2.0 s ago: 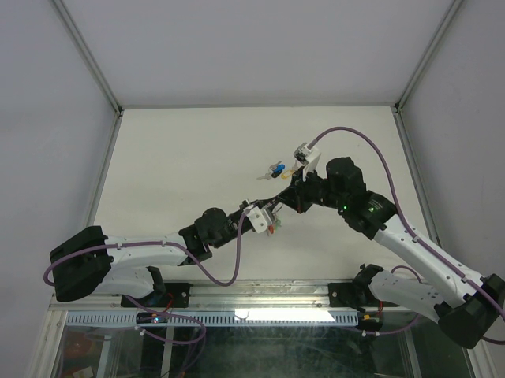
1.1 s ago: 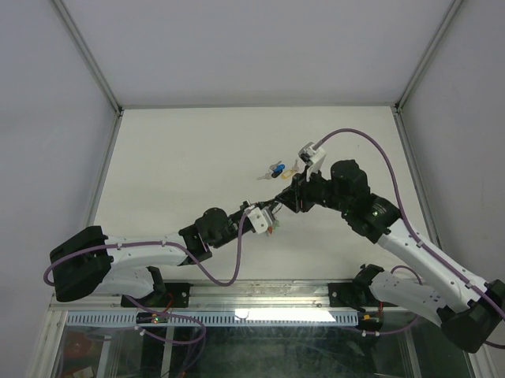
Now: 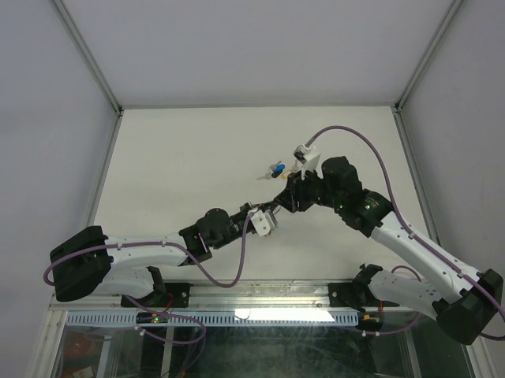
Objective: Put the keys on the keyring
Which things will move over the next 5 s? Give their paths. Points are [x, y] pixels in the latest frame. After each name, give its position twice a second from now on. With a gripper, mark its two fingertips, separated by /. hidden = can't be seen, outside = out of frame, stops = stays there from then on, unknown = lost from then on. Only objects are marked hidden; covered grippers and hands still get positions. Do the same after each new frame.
keyring with tagged keys: [272, 217] [272, 217] [273, 217] [273, 217] [274, 217] [274, 217] [273, 217] [268, 215] [262, 213] stops
robot's left gripper: [277, 202]/[278, 204] [277, 202]/[278, 204] [277, 200]/[279, 204] [277, 200]/[279, 202] [277, 200]/[279, 203] [278, 200]/[278, 202] [277, 201]/[278, 203] [272, 197]/[273, 199] [257, 195]/[258, 196] stops
robot's right gripper: [275, 199]/[281, 194] [276, 199]/[276, 199] [276, 199]/[276, 199] [277, 198]/[277, 198] [277, 198]/[277, 198] [278, 198]/[278, 198] [279, 195]/[285, 191] [287, 178]/[296, 176] [297, 175]/[305, 175] [295, 174]/[301, 178] [292, 170]/[297, 174]

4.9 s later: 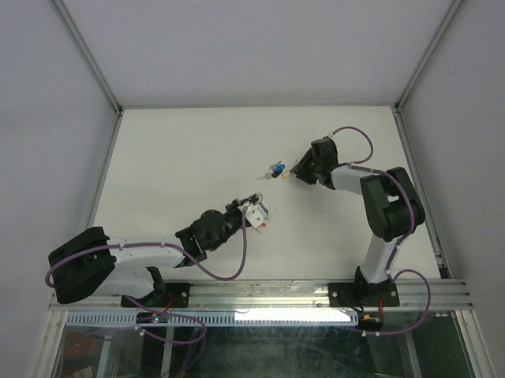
keyring with tagged keys: [260, 212] [261, 211] [262, 209] [271, 203] [268, 202] [269, 199] [265, 199] stops
key with yellow tag: [290, 170] [295, 170] [300, 170] [304, 169] [308, 183] [297, 187] [278, 195] [271, 194] stops
robot's left gripper: [257, 195]/[258, 197] [257, 195]/[258, 197] [257, 195]/[258, 197] [272, 188]/[273, 190] [267, 188]/[268, 189] [264, 181]/[264, 182] stops
robot's right gripper: [293, 171]/[298, 175] [293, 169]/[295, 171] [297, 171]/[297, 171] [311, 166]/[311, 166] [310, 176]/[310, 176] [296, 183]/[296, 183] [279, 190]/[279, 190] [271, 189]/[271, 189] [270, 185]/[270, 185] stops

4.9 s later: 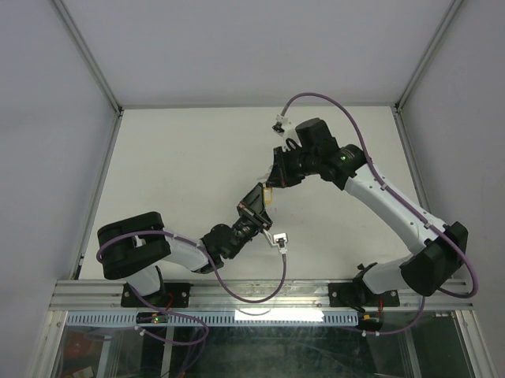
keyring with tagged keys: [262, 200] [262, 200] [261, 200] [261, 200] [261, 200] [262, 200] [263, 200] [265, 199] [271, 195] [279, 200] [286, 199]
key with yellow tag: [267, 193] [267, 196] [267, 197] [267, 197] [267, 197] [269, 195] [268, 195] [266, 193] [274, 188] [284, 194] [291, 190]
robot's left gripper: [262, 184]/[262, 185] [262, 185]/[262, 186] [261, 185]/[261, 185] [260, 185]/[260, 185] [261, 185]/[261, 186] [263, 185]/[262, 185] [263, 185]/[263, 186] [262, 184]/[262, 185] [270, 175]/[270, 177] [282, 185]/[283, 186] [288, 180]/[289, 182]
robot's right gripper: [267, 185]/[267, 185] [268, 187]/[268, 187] [267, 187]/[267, 187] [264, 188]/[264, 188] [265, 190]/[265, 190] [270, 185]/[270, 185] [275, 188]/[275, 188] [279, 183]/[286, 181] [291, 179]/[298, 172] [290, 163]/[295, 157] [292, 176]/[297, 172]

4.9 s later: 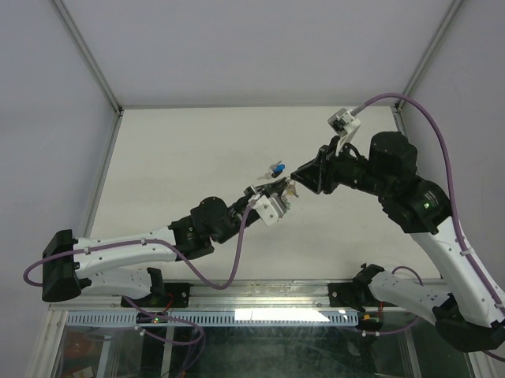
keyring with tagged keys: [286, 198] [286, 207] [286, 206] [288, 204] [294, 199] [299, 195] [293, 191] [290, 185] [288, 198] [272, 200] [266, 214]
key with yellow tag: [292, 190] [288, 194] [289, 194] [291, 192] [296, 189] [300, 185] [302, 182] [301, 183] [295, 206] [276, 207] [272, 216]
robot's left gripper: [288, 180]/[289, 182] [288, 182]/[289, 184] [289, 183]/[290, 185] [283, 175]/[292, 189] [283, 177]/[289, 186] [279, 179]/[288, 191] [288, 186]/[293, 195] [291, 188]/[292, 189] [285, 194]/[285, 195] [265, 185]/[266, 186] [273, 205]/[274, 206]
robot's right gripper: [292, 174]/[297, 169] [288, 179]/[292, 175] [288, 180]/[290, 178] [292, 179]/[292, 179] [297, 176]/[297, 176] [309, 168]/[309, 168] [309, 165]/[309, 165] [309, 166]/[309, 166] [313, 164]/[322, 160] [320, 167]/[334, 165] [317, 178]/[343, 174]

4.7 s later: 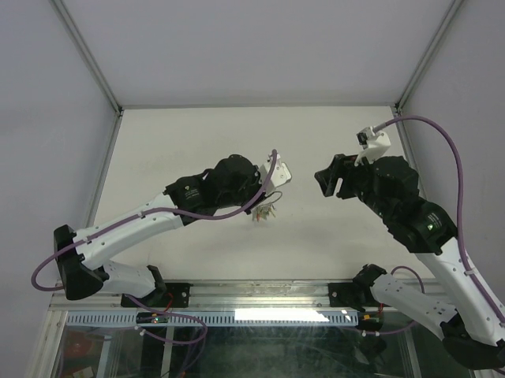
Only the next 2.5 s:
keyring with tagged keys: [265, 208] [266, 219] [267, 231] [263, 224] stops
key with yellow tag: [270, 210] [274, 221] [278, 232] [279, 218] stops
robot's left gripper: [267, 194]/[267, 195] [282, 218]/[282, 219] [264, 211]/[265, 212] [225, 179]/[244, 191] [173, 169]/[203, 168] [143, 185]/[173, 179]
robot's right gripper: [318, 173]/[338, 170] [315, 179]/[341, 174] [311, 181]/[337, 176] [310, 187]/[338, 181] [328, 190]/[357, 184] [345, 196]/[374, 194]

